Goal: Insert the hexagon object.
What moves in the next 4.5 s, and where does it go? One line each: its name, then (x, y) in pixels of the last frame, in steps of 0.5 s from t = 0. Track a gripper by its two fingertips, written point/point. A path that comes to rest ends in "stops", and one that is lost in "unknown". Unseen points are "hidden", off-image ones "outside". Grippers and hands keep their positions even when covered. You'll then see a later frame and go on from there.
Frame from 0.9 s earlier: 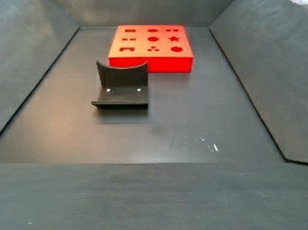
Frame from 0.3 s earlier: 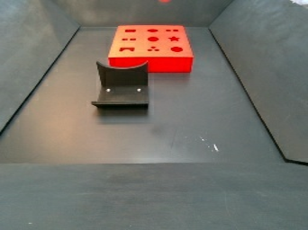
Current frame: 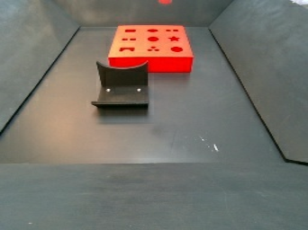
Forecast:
red hexagonal peg: (165, 1) (165, 5) (163, 13) (169, 17) (176, 21) (180, 25) (182, 26) (183, 27) (184, 29) (184, 31)
robot gripper: outside outside outside outside outside (177, 8)/(189, 6) (178, 14)/(190, 11) (179, 20)/(191, 16) (179, 25)/(191, 22) (180, 28)/(192, 24)

